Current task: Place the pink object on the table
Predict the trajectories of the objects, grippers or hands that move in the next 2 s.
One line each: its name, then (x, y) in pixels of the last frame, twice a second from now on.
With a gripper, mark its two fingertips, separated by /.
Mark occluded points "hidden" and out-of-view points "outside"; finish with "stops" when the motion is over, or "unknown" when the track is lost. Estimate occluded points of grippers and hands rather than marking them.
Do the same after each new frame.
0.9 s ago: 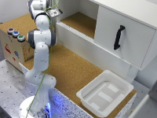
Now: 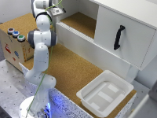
gripper: (50, 21)/(47, 21) (54, 21)/(50, 21) (59, 26)/(55, 25) (63, 34)/(60, 32) (66, 46)/(63, 45)

